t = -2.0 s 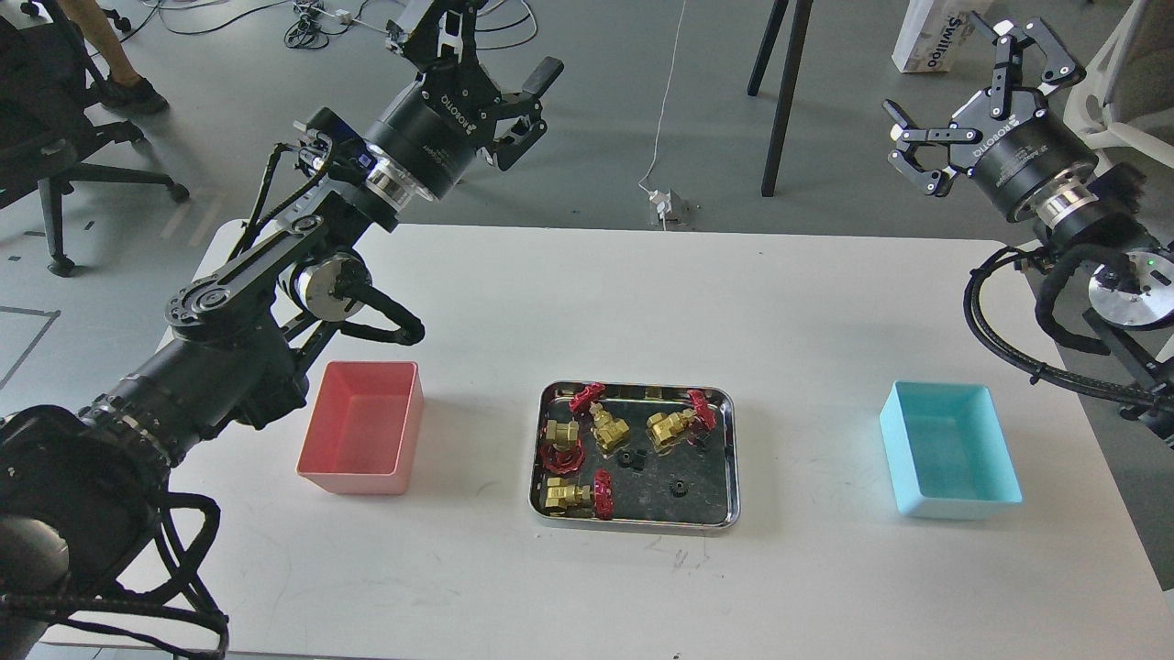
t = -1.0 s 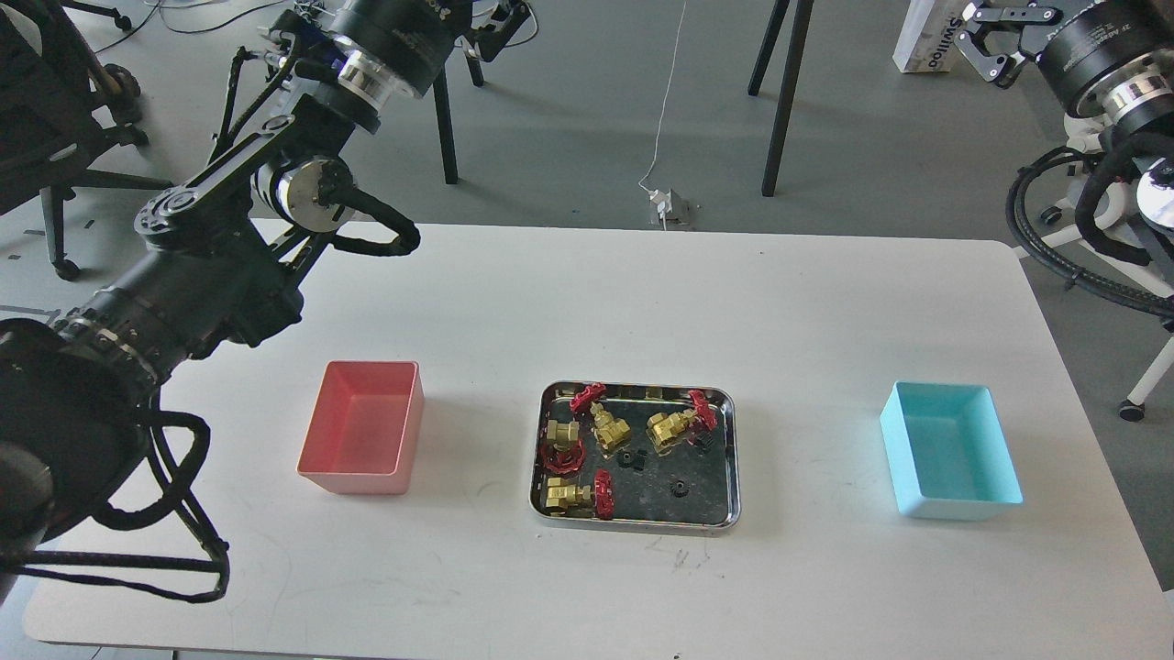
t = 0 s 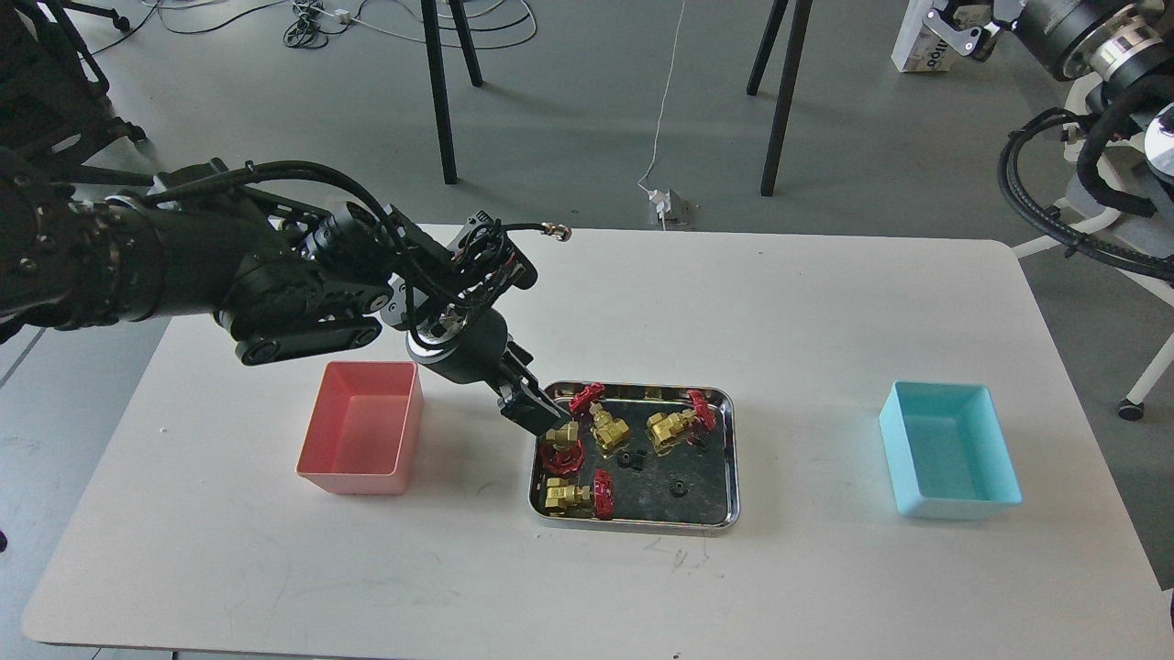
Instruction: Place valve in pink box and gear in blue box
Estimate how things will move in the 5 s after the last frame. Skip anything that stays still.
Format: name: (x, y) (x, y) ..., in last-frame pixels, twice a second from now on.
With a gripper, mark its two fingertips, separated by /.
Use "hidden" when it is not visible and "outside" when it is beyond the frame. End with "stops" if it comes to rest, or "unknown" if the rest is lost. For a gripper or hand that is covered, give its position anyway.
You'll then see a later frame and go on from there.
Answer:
brass valve with red handwheel: (561, 444) (561, 444) (561, 444) (561, 445) (561, 446) (561, 446) (545, 394) (428, 347) (359, 389) (369, 406) (383, 410)
robot's left gripper: (553, 421)/(516, 370) (556, 450)/(519, 401) (557, 460)/(524, 419) (563, 443)/(539, 415) (571, 444)/(551, 421) (567, 438)/(558, 427) (555, 387)/(547, 379) (426, 309)/(417, 302) (348, 369)/(338, 363) (358, 396)/(347, 389) (380, 399)/(354, 384)
robot's right gripper: outside outside outside/(886, 19) outside/(886, 38) outside/(885, 46) outside/(885, 57) outside/(889, 51) outside outside/(838, 18) outside/(838, 43) outside/(838, 58)

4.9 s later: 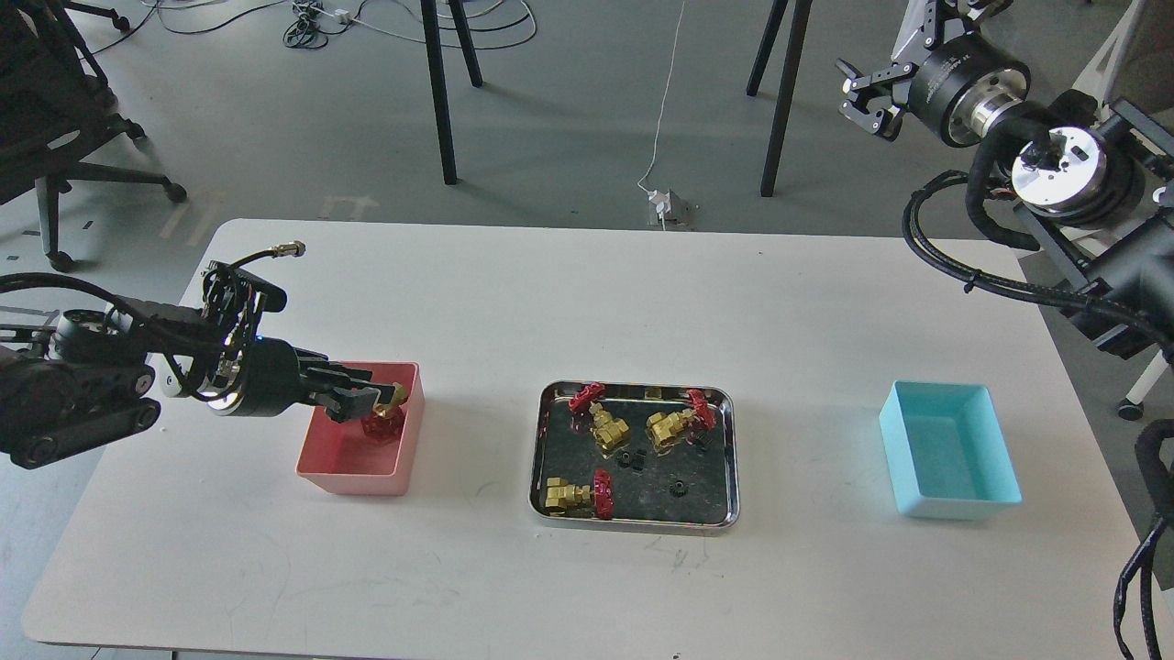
small black gear: (679, 488) (679, 488) (679, 488) (679, 488) (679, 488) hidden hidden hidden (671, 495) (785, 370) (943, 410)
robot's left gripper: (380, 399)/(354, 384) (428, 252)/(396, 254) outside outside outside outside/(523, 18) outside/(520, 30) outside/(519, 39) outside/(519, 39) outside/(531, 46) outside/(562, 57)
robot's right gripper: outside/(838, 57) outside/(797, 81) (666, 213)/(732, 200) (691, 443)/(728, 391) (694, 480)/(720, 439) (659, 496)/(682, 459) (660, 505)/(681, 474) (663, 498)/(676, 478) (668, 485)/(670, 483) (835, 324)/(836, 323) (959, 412)/(989, 398)

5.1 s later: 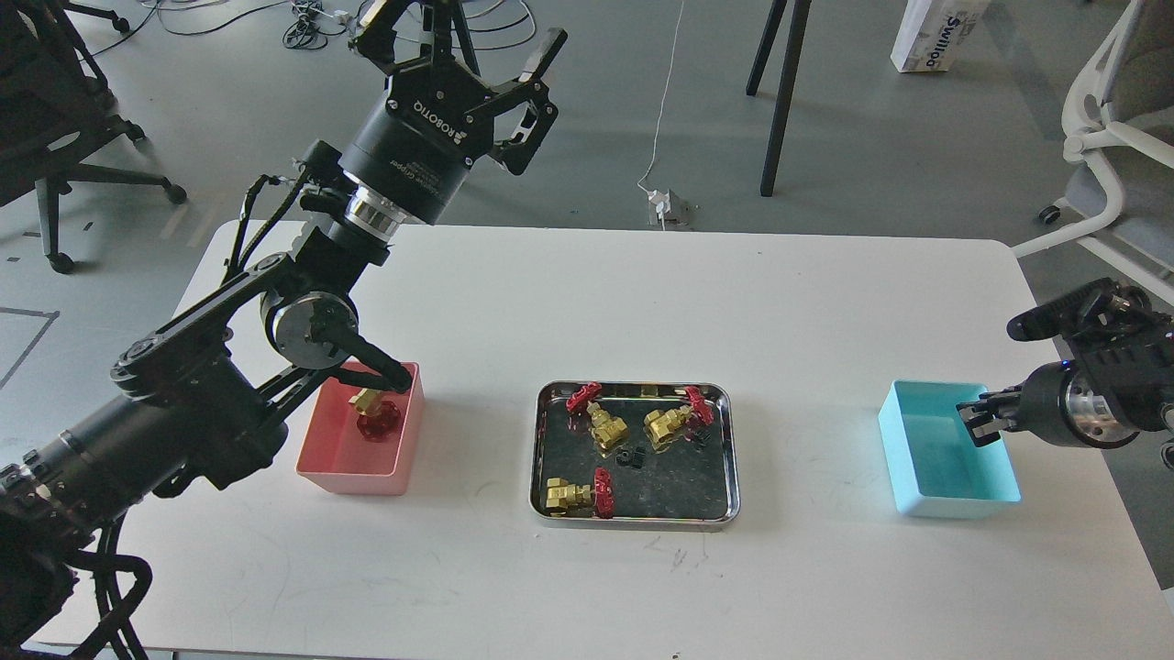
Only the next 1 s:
small black gear: (969, 416) hidden (912, 460)
robot's left gripper: outside/(562, 57) outside/(544, 67) outside/(501, 17)
robot's right gripper: (947, 421)/(990, 402) (910, 330)/(983, 320) (985, 6)/(917, 95)

